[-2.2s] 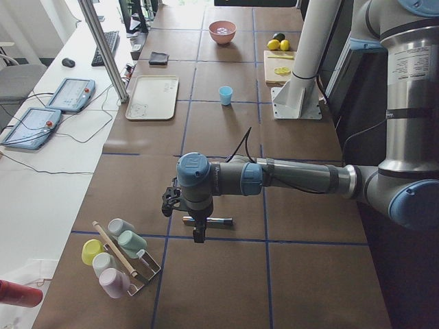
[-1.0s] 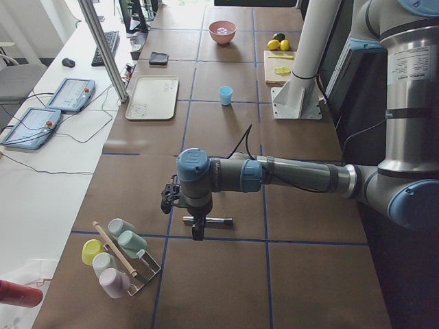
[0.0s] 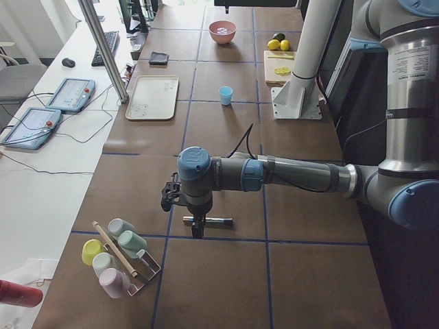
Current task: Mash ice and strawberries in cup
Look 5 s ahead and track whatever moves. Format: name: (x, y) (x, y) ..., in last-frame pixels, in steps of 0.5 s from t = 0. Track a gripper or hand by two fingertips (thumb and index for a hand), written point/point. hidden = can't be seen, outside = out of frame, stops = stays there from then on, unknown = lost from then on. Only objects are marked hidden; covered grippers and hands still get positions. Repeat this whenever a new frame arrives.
robot's right gripper: (227, 17)/(228, 12) (228, 25)/(229, 20) (227, 30)/(229, 25) (227, 34)/(229, 28) (227, 36)/(229, 30) (225, 37)/(227, 31) (225, 36)/(227, 33) (225, 34)/(225, 32) (222, 30)/(223, 29) (223, 49)/(224, 48) (224, 72)/(225, 71)

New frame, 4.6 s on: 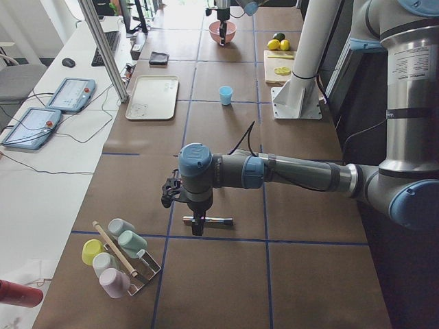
hand on the right: outside outside outside (82, 29)/(89, 28) (70, 34)/(75, 33) (56, 40)/(61, 39) (56, 38)/(60, 37) (72, 27)/(76, 26) (84, 19)/(87, 18) stops
robot's right gripper: (224, 53)/(225, 51) (223, 75)/(224, 74) (220, 87)/(222, 86) (222, 89)/(223, 88) (222, 89)/(225, 86) (219, 68)/(224, 64) (219, 42)/(221, 37) (221, 32)/(219, 26) (223, 32)/(218, 27) stops

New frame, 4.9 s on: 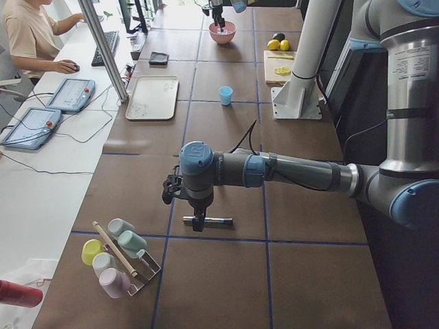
hand on the right: (83, 20)/(86, 18) (81, 23)/(85, 21) (80, 26)/(84, 23) (79, 28)/(83, 25) stops
robot's right gripper: (222, 34)/(217, 29) (221, 35)/(216, 30) (220, 35)/(217, 31) (221, 35)/(217, 31) (220, 34)/(218, 32) (216, 30)/(215, 29) (212, 32)/(211, 30) (215, 50)/(215, 49) (224, 78)/(225, 76) (224, 92)/(225, 90) (224, 93)/(226, 90)

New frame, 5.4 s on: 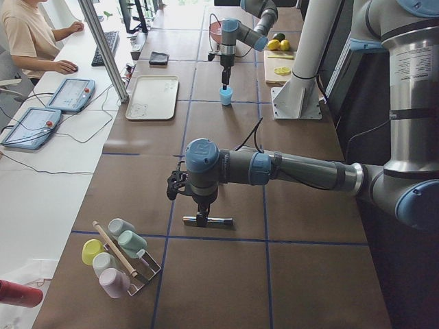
robot's right gripper: (224, 90)/(226, 86) (221, 66)/(224, 61) (220, 38)/(221, 34) (220, 28)/(222, 23) (219, 31)/(223, 25) (221, 34)/(224, 28) (221, 35)/(224, 30) (221, 33)/(223, 31) (219, 29)/(220, 27) (221, 50)/(222, 48) (224, 82)/(226, 80)

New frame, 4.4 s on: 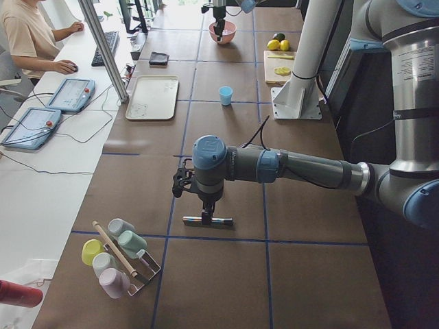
robot's left gripper: (209, 222)/(213, 197) (209, 222)/(213, 198) (209, 222)/(213, 198) (209, 222)/(213, 198) (209, 222)/(213, 197) (209, 222)/(213, 198) (205, 216)/(211, 193) (207, 190)/(213, 170) (212, 180)/(218, 164) (213, 182)/(218, 166) (214, 186)/(218, 170)
robot's right gripper: (220, 46)/(221, 45) (224, 78)/(226, 76) (225, 93)/(227, 91) (225, 93)/(227, 91) (223, 93)/(228, 88) (221, 73)/(229, 67) (218, 49)/(223, 43) (218, 37)/(222, 31) (219, 33)/(222, 27) stops

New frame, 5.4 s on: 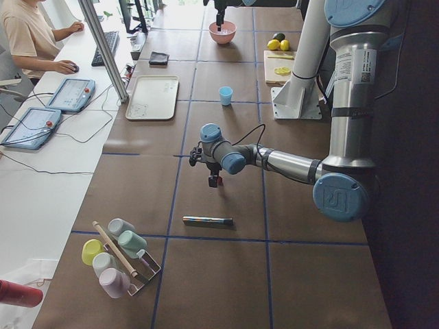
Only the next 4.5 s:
robot's left gripper: (215, 187)/(220, 171) (216, 187)/(220, 173) (217, 183)/(218, 177) (210, 148)/(211, 143) (216, 98)/(216, 94) (217, 90)/(216, 85) (221, 90)/(220, 86) (223, 91)/(222, 84) (219, 100)/(217, 85) (206, 142)/(209, 127)
robot's right gripper: (220, 33)/(222, 27) (220, 33)/(222, 27) (220, 33)/(222, 27) (220, 33)/(222, 26) (219, 33)/(222, 27) (219, 33)/(222, 27) (219, 33)/(222, 27) (219, 33)/(222, 26) (219, 30)/(221, 24) (216, 25)/(218, 18)

